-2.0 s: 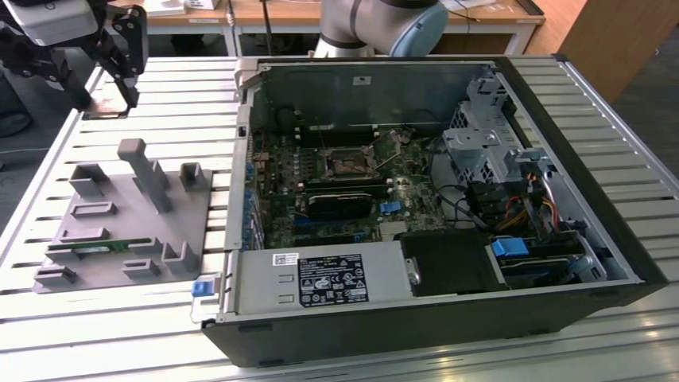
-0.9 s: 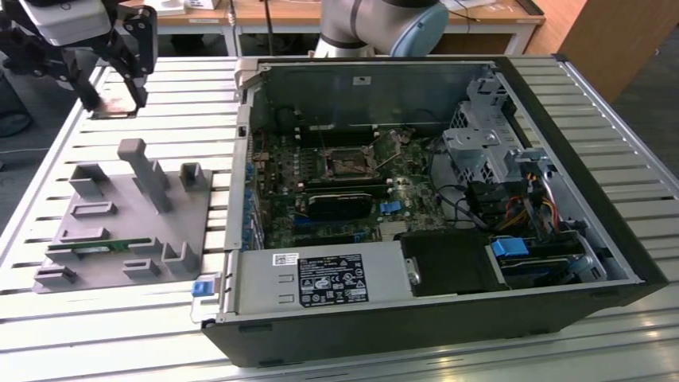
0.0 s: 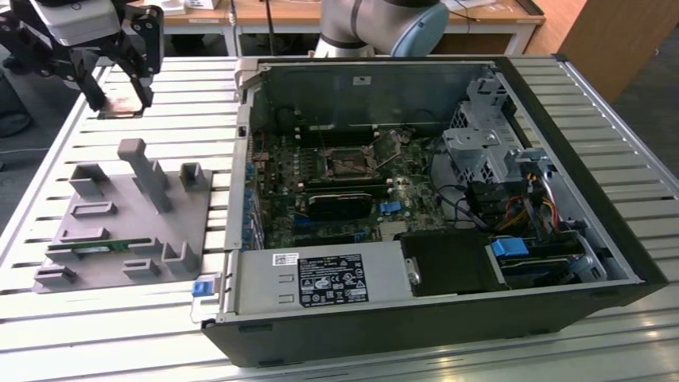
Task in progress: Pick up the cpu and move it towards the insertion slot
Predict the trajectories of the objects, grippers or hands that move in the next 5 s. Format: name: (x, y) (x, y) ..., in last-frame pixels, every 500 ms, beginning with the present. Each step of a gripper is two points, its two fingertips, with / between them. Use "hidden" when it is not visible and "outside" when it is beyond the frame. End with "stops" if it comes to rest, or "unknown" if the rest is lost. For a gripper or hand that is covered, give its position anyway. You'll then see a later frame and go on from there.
square silver CPU: (120, 106) (124, 105) (128, 105) (134, 105) (140, 104) (145, 104) (150, 104) (155, 103) (160, 103) stops
gripper: (144, 100)/(101, 102) (148, 100)/(105, 102) (152, 100)/(109, 101) (157, 100)/(115, 101) (162, 100)/(120, 101) (167, 99)/(125, 101) (173, 99)/(131, 101) (178, 99)/(137, 101) (183, 99)/(141, 101) stops

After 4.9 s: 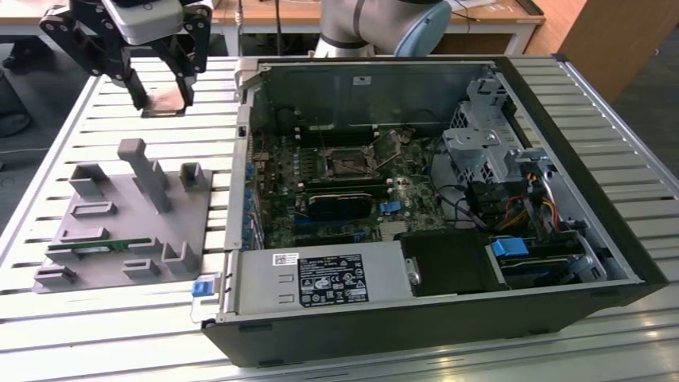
square silver CPU: (163, 103) (164, 103) (169, 103) (174, 102) (185, 101) (197, 100) (209, 100) (221, 100) (232, 98) (241, 98) (248, 95)
gripper: (186, 99)/(145, 100) (187, 99)/(145, 100) (189, 99)/(148, 100) (196, 99)/(155, 100) (207, 98)/(166, 100) (218, 98)/(178, 100) (230, 98)/(190, 99) (242, 97)/(203, 99) (254, 96)/(215, 98) (262, 95)/(223, 97) (269, 93)/(230, 95)

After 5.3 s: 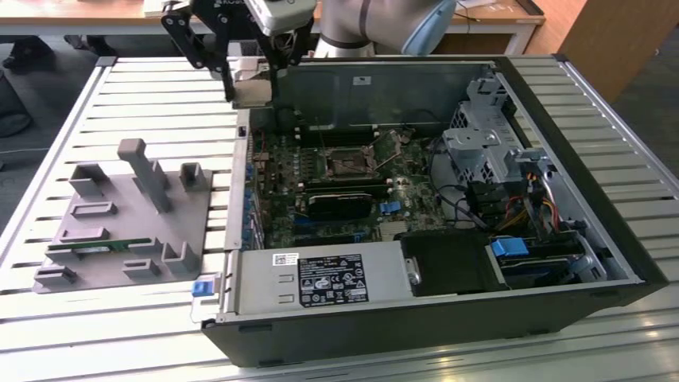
square silver CPU: (253, 93) (258, 90) (263, 86) (270, 83) (277, 80) (284, 76) (292, 73) (300, 70) (306, 67) (311, 65) (318, 64)
gripper: (272, 92)/(234, 93) (277, 88)/(239, 89) (282, 85)/(245, 86) (288, 82)/(251, 83) (295, 78)/(258, 79) (303, 75)/(267, 76) (310, 72)/(275, 73) (317, 69)/(283, 70) (323, 66)/(289, 67) (327, 63)/(293, 64) (334, 61)/(301, 62)

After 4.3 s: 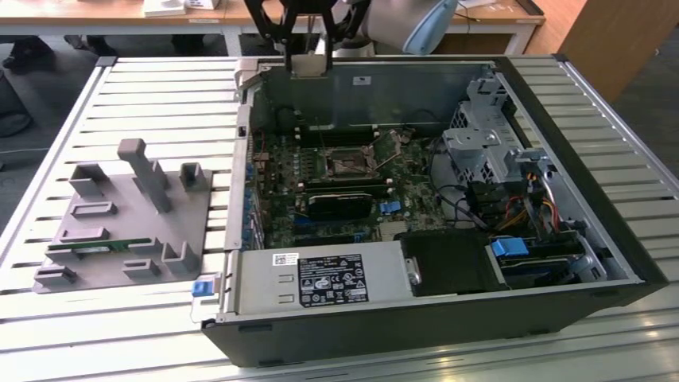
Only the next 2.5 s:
square silver CPU: (309, 66) (315, 64) (321, 63) (329, 62) (337, 61) (345, 60)
gripper: (325, 64)/(291, 65) (332, 62)/(298, 63) (338, 61)/(304, 61) (344, 59)/(311, 60) (352, 58)/(319, 59) (361, 58)/(329, 59)

